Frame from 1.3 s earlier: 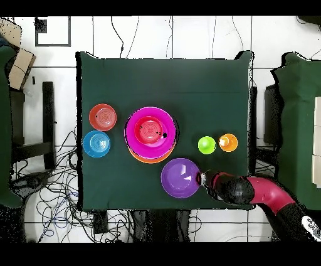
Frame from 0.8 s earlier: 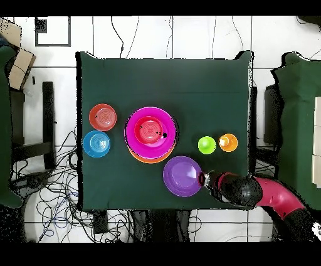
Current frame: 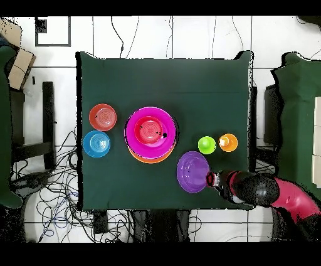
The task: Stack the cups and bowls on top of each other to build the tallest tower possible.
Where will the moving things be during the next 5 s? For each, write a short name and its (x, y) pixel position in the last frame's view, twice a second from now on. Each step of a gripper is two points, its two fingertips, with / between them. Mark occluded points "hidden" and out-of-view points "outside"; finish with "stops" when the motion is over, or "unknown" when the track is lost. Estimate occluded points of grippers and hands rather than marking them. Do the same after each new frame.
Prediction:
purple bowl: (193, 172) (201, 173) (222, 176) (215, 186) (211, 177) (213, 180) stops
lime green cup: (207, 145) (208, 144) (208, 127) (211, 125) stops
gripper: (210, 177)/(210, 177) (213, 175)/(213, 175) (219, 170)/(219, 170) (220, 169)/(220, 169) (215, 168)/(215, 168) (211, 161)/(211, 161) (206, 165)/(209, 165) (206, 165)/(215, 165) (219, 167)/(229, 168) (229, 168)/(240, 169) (227, 168)/(236, 169)

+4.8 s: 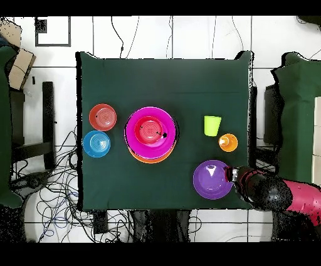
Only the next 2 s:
gripper: (229, 168)/(239, 169) (224, 168)/(233, 169) (224, 175)/(232, 176) stops

